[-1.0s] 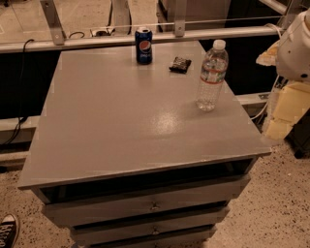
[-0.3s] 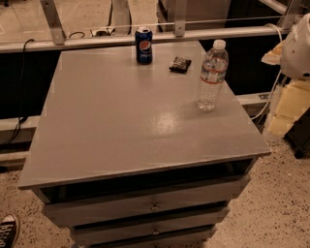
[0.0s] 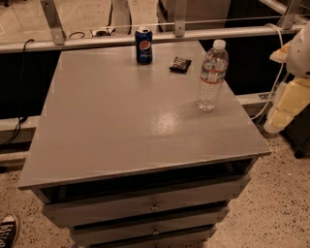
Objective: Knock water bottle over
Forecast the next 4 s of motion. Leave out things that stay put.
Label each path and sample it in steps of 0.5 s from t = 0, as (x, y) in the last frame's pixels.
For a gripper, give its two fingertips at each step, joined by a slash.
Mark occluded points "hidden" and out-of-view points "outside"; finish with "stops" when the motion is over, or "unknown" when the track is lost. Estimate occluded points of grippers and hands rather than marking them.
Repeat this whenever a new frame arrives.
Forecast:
clear plastic water bottle: (212, 77) (212, 77) (212, 77) (212, 77) (212, 77) (198, 75) (173, 74) (166, 81) (170, 86)
white robot gripper with yellow fingers: (270, 129)/(271, 57) (261, 123)/(269, 61) (245, 121)/(256, 67) (225, 116)/(237, 66) (210, 111)/(222, 63) (196, 107)/(209, 59) (183, 103)/(198, 54) (185, 103)/(199, 54) (192, 104)/(205, 54)

